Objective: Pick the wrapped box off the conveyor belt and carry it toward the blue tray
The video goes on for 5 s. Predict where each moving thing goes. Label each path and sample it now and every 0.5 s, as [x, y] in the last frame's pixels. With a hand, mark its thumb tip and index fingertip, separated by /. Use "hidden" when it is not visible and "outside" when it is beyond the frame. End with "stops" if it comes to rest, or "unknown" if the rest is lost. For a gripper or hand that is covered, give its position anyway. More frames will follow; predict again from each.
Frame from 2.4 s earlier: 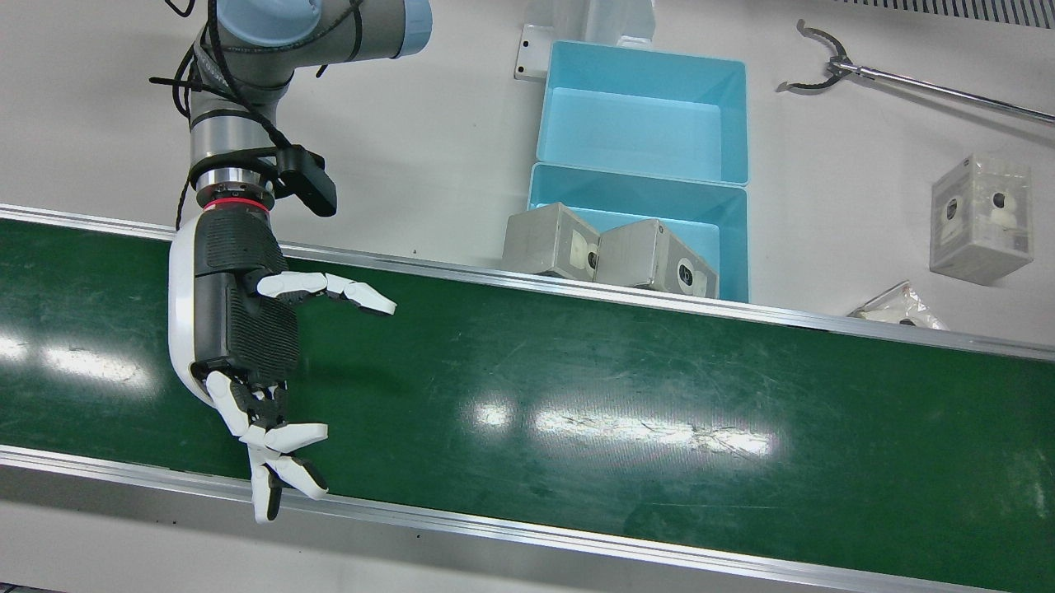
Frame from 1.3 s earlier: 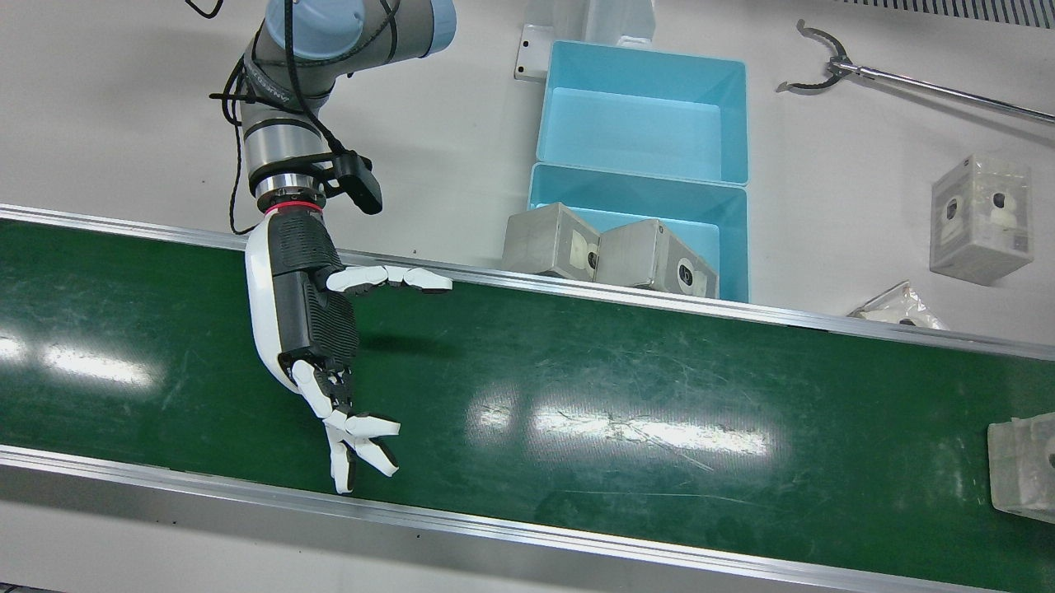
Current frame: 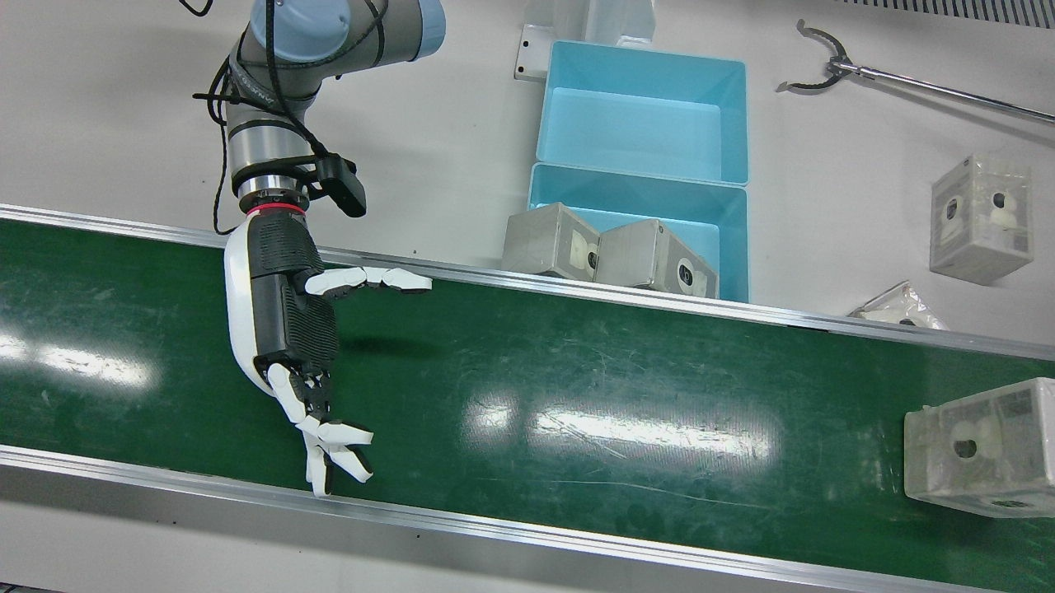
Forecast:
plastic-wrapped gray box: [1019, 448] [975, 441] [932, 434] [894, 428] [858, 423] [820, 418] [781, 412] [741, 406] [700, 400] [654, 394] [600, 385]
five-fingered robot hand: [432, 283]/[373, 438] [426, 292]/[368, 435] [420, 300]/[364, 431] [416, 306]/[362, 432] [415, 309]/[360, 437] [414, 310]/[359, 441] [416, 310]/[361, 445] [429, 302]/[376, 443] [442, 295]/[391, 442] [450, 290]/[400, 443] [451, 289]/[398, 447]

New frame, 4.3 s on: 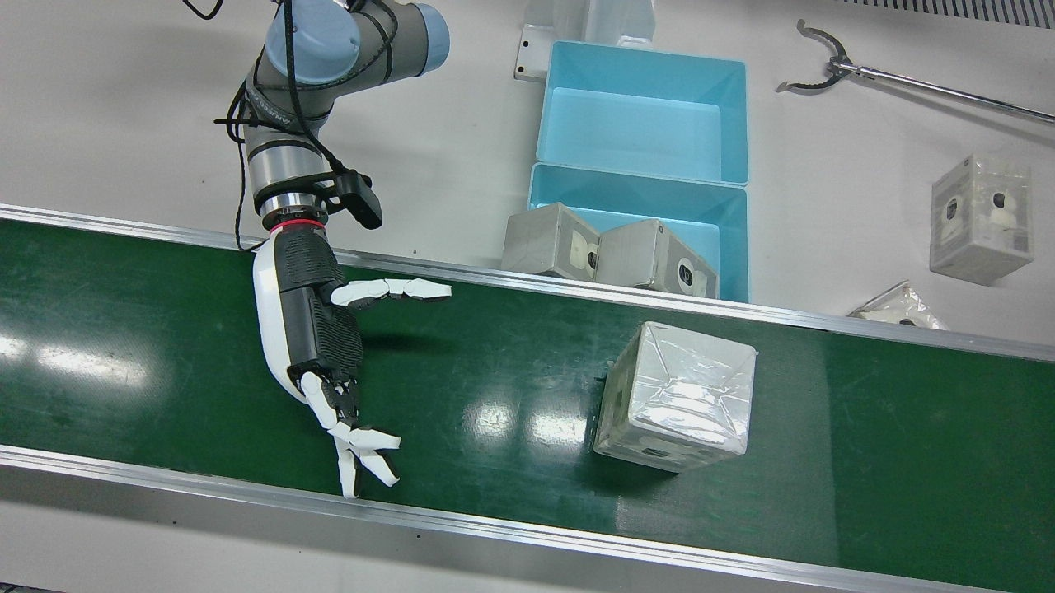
plastic-wrapped gray box: [676, 397] [622, 389] [570, 381] [525, 375] [486, 370] [449, 366] [423, 358] [436, 337] [533, 264] [614, 207] [677, 159]
five-fingered robot hand: [450, 290]/[401, 441] [451, 289]/[399, 445] [451, 288]/[397, 448] [450, 288]/[397, 448] [451, 289]/[400, 446] [453, 291]/[403, 444] [454, 291]/[406, 433] [449, 282]/[410, 384] [517, 218]/[487, 312] [579, 167]/[567, 255] [630, 123]/[638, 207]

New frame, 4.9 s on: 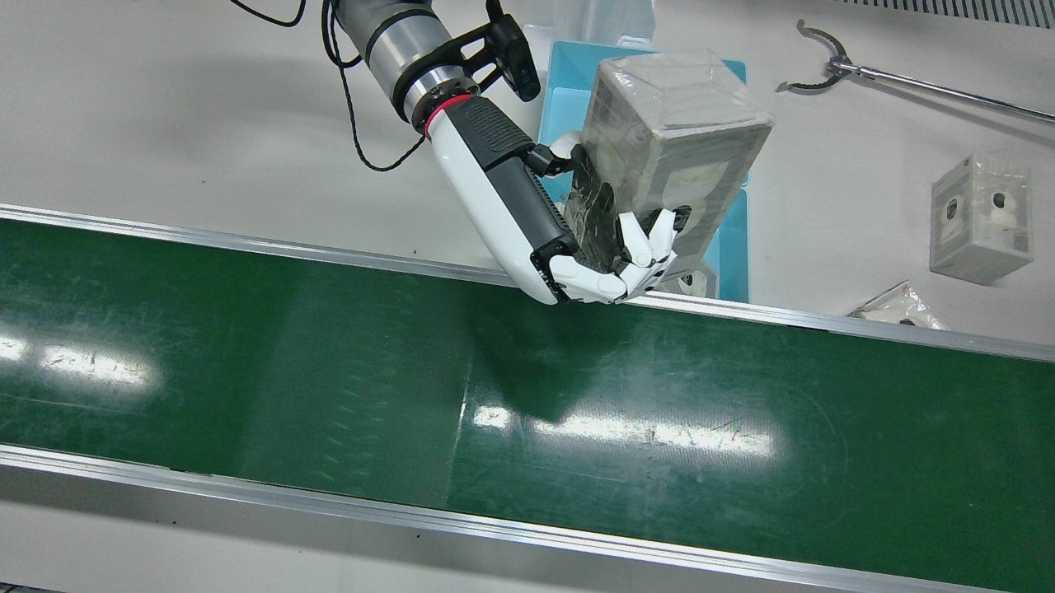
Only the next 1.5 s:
plastic-wrapped gray box: [671, 166] [704, 131] [737, 96] [770, 61]
five-fingered robot hand: [623, 132]/[628, 214] [657, 89]/[677, 181] [691, 46]/[727, 147] [725, 3]/[776, 114]

